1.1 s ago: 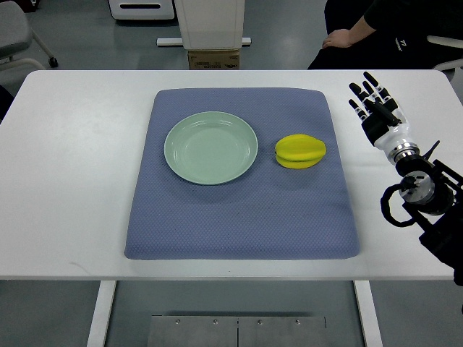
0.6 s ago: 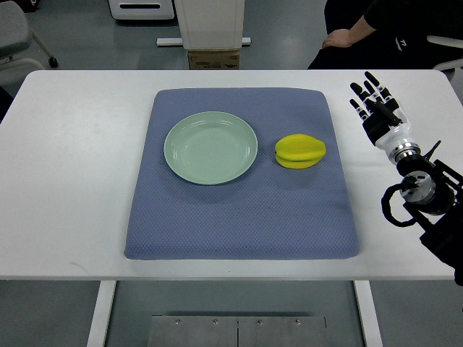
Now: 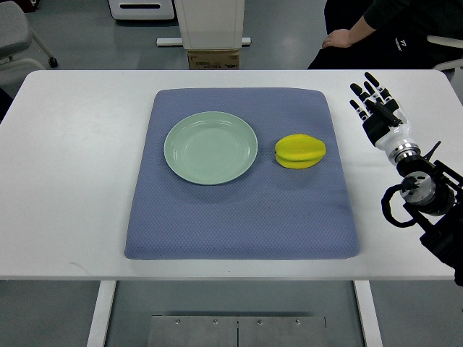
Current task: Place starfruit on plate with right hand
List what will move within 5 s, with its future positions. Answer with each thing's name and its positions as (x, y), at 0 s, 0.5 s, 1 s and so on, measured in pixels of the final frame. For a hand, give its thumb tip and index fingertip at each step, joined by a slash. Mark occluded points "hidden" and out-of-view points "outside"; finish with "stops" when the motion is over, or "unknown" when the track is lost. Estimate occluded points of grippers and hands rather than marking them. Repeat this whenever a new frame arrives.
yellow starfruit: (300, 151) (300, 151) (300, 151) (300, 151) (300, 151) (300, 151) (300, 151) (300, 151) (300, 151) (299, 148) (303, 127)
right robot hand: (366, 101)/(366, 73) (371, 100)/(370, 72) (385, 93)/(388, 68) (391, 90)/(395, 65) (358, 97)/(365, 67) (316, 113)/(326, 78) (312, 151)/(309, 109) (298, 170)/(291, 129) (292, 170)/(284, 135) (292, 158)/(286, 131) (296, 137)/(290, 110)

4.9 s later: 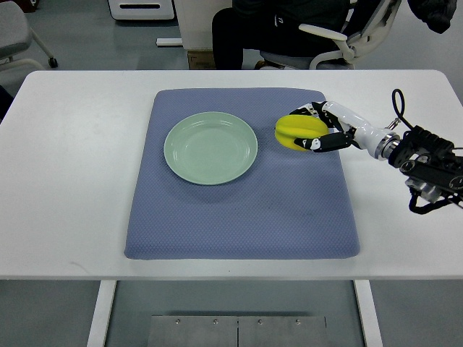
yellow starfruit: (301, 132) (310, 107) (279, 112) (238, 125) (216, 134) (220, 135) stops
right robot hand: (294, 142)/(289, 115) (304, 117)/(297, 88) (274, 123)/(266, 94) (233, 136)/(224, 107) (215, 131)/(210, 98) (231, 99)/(236, 57) (283, 65)/(300, 34) (329, 63)/(349, 44) (357, 66)/(376, 55) (358, 73)/(376, 63) (360, 80)/(376, 71)

